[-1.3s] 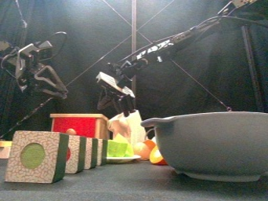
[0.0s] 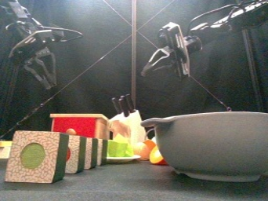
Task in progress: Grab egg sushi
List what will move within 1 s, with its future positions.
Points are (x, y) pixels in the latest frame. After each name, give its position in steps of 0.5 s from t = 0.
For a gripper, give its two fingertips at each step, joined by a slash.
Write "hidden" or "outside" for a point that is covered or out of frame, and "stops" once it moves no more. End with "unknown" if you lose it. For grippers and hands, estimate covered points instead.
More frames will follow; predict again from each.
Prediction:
left gripper: (48, 89)/(55, 86) (9, 130)/(32, 129) (9, 149)/(32, 149)
right gripper: (142, 75)/(180, 77) (152, 78)/(190, 81) (157, 86)/(195, 87)

